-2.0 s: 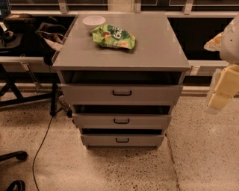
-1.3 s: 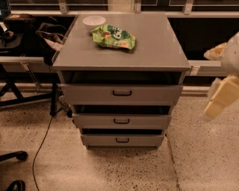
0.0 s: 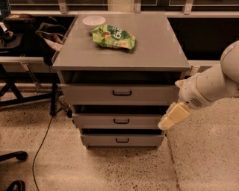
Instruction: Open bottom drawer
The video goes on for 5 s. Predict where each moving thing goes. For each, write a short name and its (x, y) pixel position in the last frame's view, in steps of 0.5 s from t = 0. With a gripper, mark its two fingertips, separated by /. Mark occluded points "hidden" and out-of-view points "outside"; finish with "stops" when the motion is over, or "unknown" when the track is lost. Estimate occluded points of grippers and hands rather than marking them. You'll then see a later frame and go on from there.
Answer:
robot gripper with yellow fingers: (161, 127)/(176, 83) (159, 129)/(177, 86) (159, 133)/(179, 96) (159, 136)/(181, 107) (158, 139)/(178, 112) (158, 140)/(176, 116) (157, 141)/(176, 116) (157, 146)/(174, 120) (155, 153)/(171, 125) (151, 153)/(170, 127) (150, 153)/(170, 128)

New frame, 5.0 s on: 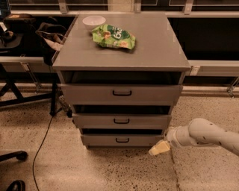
robot gripper with yellow fingers: (150, 153)/(170, 128) (149, 156)/(169, 131) (148, 157)/(171, 135) (147, 156)/(169, 137) (145, 155)/(166, 136) (144, 154)/(165, 136) (143, 155)/(164, 137) (140, 155)/(160, 137) (138, 153)/(155, 138) (137, 149)/(150, 139) (141, 144)/(145, 141)

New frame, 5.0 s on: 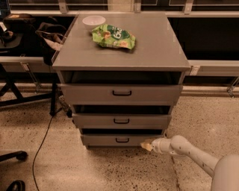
robot gripper with yellow fingers: (141, 144)/(145, 141) (143, 144)/(144, 141) (142, 141)/(143, 139) (140, 138)/(142, 135) (140, 134)/(142, 132) (141, 133)/(142, 131) stops

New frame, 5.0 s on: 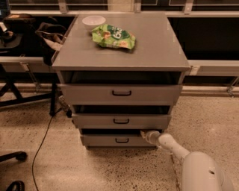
gray drawer with black handle: (122, 138) (122, 139) (122, 140) (122, 143) (122, 143) (122, 145) (122, 146) (122, 148) (122, 149) (122, 151) (122, 153)
robot gripper with yellow fingers: (140, 132)/(142, 130) (142, 135)/(143, 133) (144, 137)/(145, 135) (146, 140)/(146, 138) (144, 141)/(145, 139) (144, 143)/(144, 141) (143, 146)/(144, 144) (144, 147)/(145, 145) (144, 150)/(145, 148) (143, 154)/(143, 152) (142, 157)/(142, 156)

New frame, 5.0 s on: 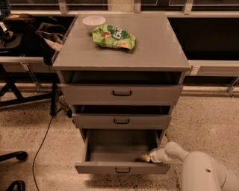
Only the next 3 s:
robot gripper with yellow fingers: (142, 157)/(142, 156) (141, 162)/(142, 160) (141, 164)/(142, 162) (142, 165)/(143, 163) (144, 163)/(145, 162) (147, 157)/(147, 155) (146, 157)/(147, 155)

